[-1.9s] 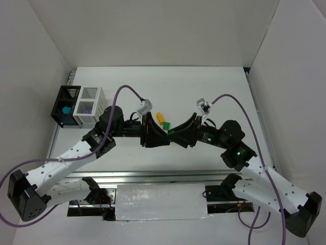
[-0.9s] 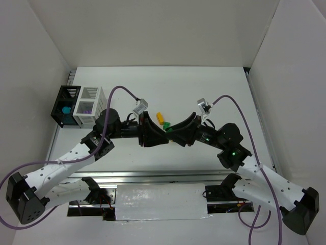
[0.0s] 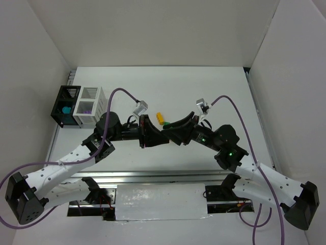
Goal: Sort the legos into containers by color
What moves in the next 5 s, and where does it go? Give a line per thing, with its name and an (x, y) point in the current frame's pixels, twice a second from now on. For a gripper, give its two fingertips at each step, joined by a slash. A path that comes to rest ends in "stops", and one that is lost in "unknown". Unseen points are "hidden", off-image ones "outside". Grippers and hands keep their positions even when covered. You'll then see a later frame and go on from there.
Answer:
robot's left gripper: (169, 138)/(169, 139) (169, 138)/(169, 138) (167, 136)/(168, 146) (168, 135)/(169, 144) (167, 131)/(168, 139) (167, 131)/(168, 137) (166, 130)/(168, 137) (166, 132)/(168, 138) (165, 134)/(166, 139) stops

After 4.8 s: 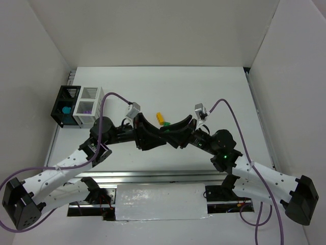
green lego brick: (167, 132) (166, 131) (162, 125) hidden hidden hidden hidden hidden hidden hidden hidden
robot's left gripper: (165, 135)/(166, 141) (166, 135)/(167, 140) (163, 131)/(165, 135) (116, 94)/(122, 93) (88, 94)/(93, 91) (83, 97)/(94, 90) (107, 87)/(124, 81) (148, 116)/(164, 118) (139, 117)/(157, 116) (144, 121)/(161, 121) (163, 125)/(174, 126)
robot's right gripper: (159, 133)/(160, 127) (157, 134)/(161, 123) (165, 126)/(173, 117) (190, 117)/(200, 111) (181, 122)/(192, 118) (177, 124)/(189, 119) (179, 117)/(193, 117) (185, 124)/(200, 129) (172, 135)/(186, 136) (177, 130)/(193, 134) (190, 124)/(205, 130)

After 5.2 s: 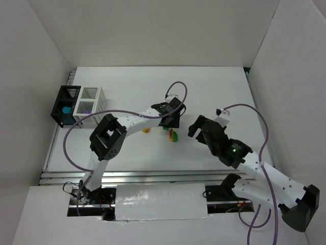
small square green lego brick: (166, 127) (166, 127) hidden hidden (87, 93) (89, 94) hidden hidden hidden hidden hidden
yellow lego with black stripes: (171, 135) (171, 135) (171, 136) (171, 136) (171, 136) (171, 136) (171, 136) (172, 135) (170, 137) (151, 132) hidden
robot's left gripper: (164, 124)/(175, 126) (162, 125)/(173, 127) (167, 126)/(172, 126) (123, 84)/(129, 82) (80, 89)/(85, 86) (82, 96)/(94, 88) (80, 91)/(95, 81) (94, 114)/(110, 107) (105, 125)/(119, 120) (136, 130)/(147, 127) (151, 130)/(155, 129)
robot's right gripper: (190, 127)/(205, 133) (189, 127)/(204, 133) (189, 127)/(204, 133) (189, 128)/(204, 133) (186, 129)/(201, 133) (184, 129)/(199, 132) (179, 136)/(193, 137) (167, 136)/(181, 134) (167, 138)/(175, 137) (150, 137)/(158, 133) (150, 136)/(158, 132)

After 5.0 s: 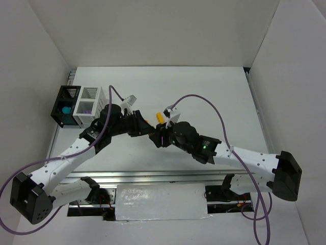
yellow lego with black stripes: hidden hidden (155, 140) (155, 141) (156, 140) (138, 111) hidden hidden hidden hidden hidden
rounded green lego: hidden hidden (160, 142) (160, 143) (165, 142) (172, 137) (175, 133) (174, 133) (173, 134) (172, 134) (167, 134)
robot's left gripper: (151, 130)/(155, 129) (155, 129)/(159, 131) (156, 133)/(155, 139) (158, 136)/(157, 141) (159, 135)/(158, 140) (150, 121)/(151, 125) (72, 85)/(78, 81) (58, 82)/(63, 78) (55, 90)/(60, 85) (56, 94)/(67, 83) (51, 73)/(63, 58)
robot's right gripper: (150, 136)/(158, 132) (150, 138)/(162, 130) (161, 149)/(162, 141) (159, 149)/(159, 144) (163, 148)/(163, 143) (171, 142)/(171, 136) (173, 135)/(176, 131) (172, 137)/(175, 134) (170, 138)/(173, 135) (170, 139)/(173, 136) (166, 140)/(169, 138)

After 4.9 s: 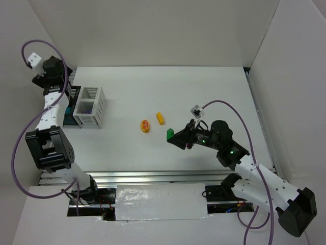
rounded green lego: (170, 135) (159, 131) (150, 132) (141, 135) (139, 129) hidden hidden hidden hidden hidden (92, 97)
robot's left gripper: (51, 82)/(62, 69) (99, 96)/(116, 90) (133, 127)/(138, 134) (140, 130)/(141, 138) (142, 131)/(142, 136) (96, 87)/(104, 84) (75, 82)/(81, 78) (81, 85)/(87, 81) (75, 88)/(90, 80) (102, 62)/(119, 55) (139, 119)/(155, 120)
robot's right gripper: (168, 139)/(171, 136) (159, 132)/(162, 130) (149, 138)/(150, 135) (140, 143)/(140, 139) (138, 146)/(138, 136) (154, 136)/(163, 129) (160, 141)/(170, 133) (159, 142)/(169, 134) (159, 142)/(169, 134) (164, 133)/(178, 130) (172, 130)/(186, 128)

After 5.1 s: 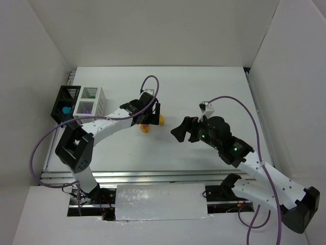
rounded yellow lego with orange pattern: (145, 126) (146, 127) (142, 120) hidden hidden hidden (71, 94) hidden hidden hidden hidden
robot's left gripper: (139, 120)/(155, 121) (141, 125)/(150, 125) (138, 120)/(146, 119) (70, 79)/(77, 72) (57, 87)/(63, 80) (59, 87)/(65, 81) (58, 91)/(66, 81) (68, 73)/(80, 61) (140, 103)/(155, 98) (150, 117)/(161, 113) (154, 117)/(158, 116)
robot's right gripper: (172, 131)/(186, 129) (171, 131)/(185, 129) (171, 131)/(186, 129) (171, 131)/(185, 128) (171, 132)/(184, 129) (170, 132)/(183, 129) (170, 132)/(183, 129) (173, 128)/(187, 126) (181, 124)/(196, 126) (182, 127)/(197, 128) (182, 128)/(196, 129)

